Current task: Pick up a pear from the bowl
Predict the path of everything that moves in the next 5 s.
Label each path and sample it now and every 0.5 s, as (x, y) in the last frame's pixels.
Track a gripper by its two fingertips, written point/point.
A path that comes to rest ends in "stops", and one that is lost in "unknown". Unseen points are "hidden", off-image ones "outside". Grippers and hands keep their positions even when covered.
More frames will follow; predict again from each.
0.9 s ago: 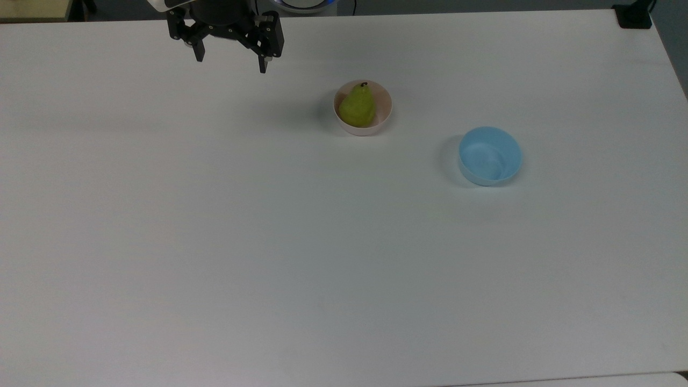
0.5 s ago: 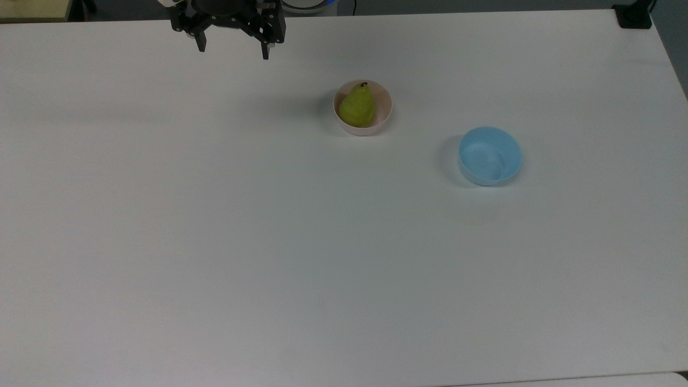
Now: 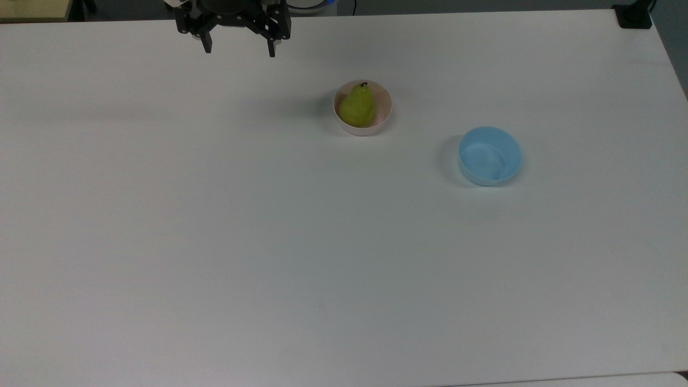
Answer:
green pear: (358, 105) (358, 105) (358, 105) (358, 105) (358, 105) (361, 105) (364, 87) (334, 83) (270, 109) (270, 144) (271, 147)
gripper: (214, 48)/(271, 52) (275, 56)/(331, 53) (330, 69)/(378, 58) (339, 101)/(380, 88) (348, 116)/(383, 103) (352, 117)/(379, 107) (352, 103)/(380, 93) (322, 92)/(355, 84) (251, 117)/(285, 113) (257, 152)/(288, 148) (243, 149)/(291, 147)

